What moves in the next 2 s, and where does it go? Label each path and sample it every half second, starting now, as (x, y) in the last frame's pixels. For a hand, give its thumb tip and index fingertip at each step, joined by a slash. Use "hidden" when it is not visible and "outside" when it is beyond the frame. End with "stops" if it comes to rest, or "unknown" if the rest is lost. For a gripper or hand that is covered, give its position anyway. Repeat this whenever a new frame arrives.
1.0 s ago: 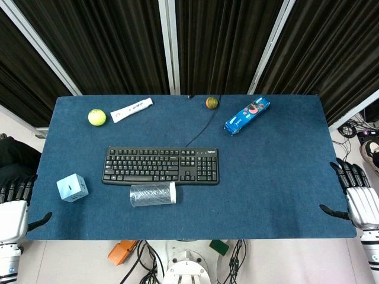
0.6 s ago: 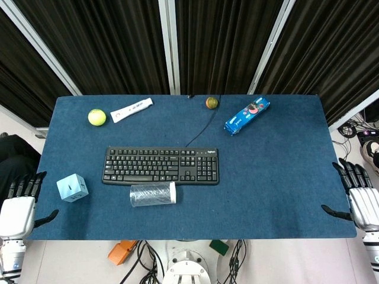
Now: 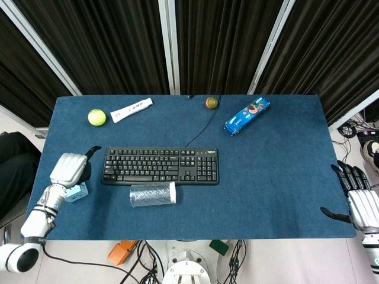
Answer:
left robot hand: (88, 164)/(100, 147) (99, 159)/(110, 147) (102, 162)/(111, 152) (90, 153)/(98, 138) (70, 182)/(63, 148)

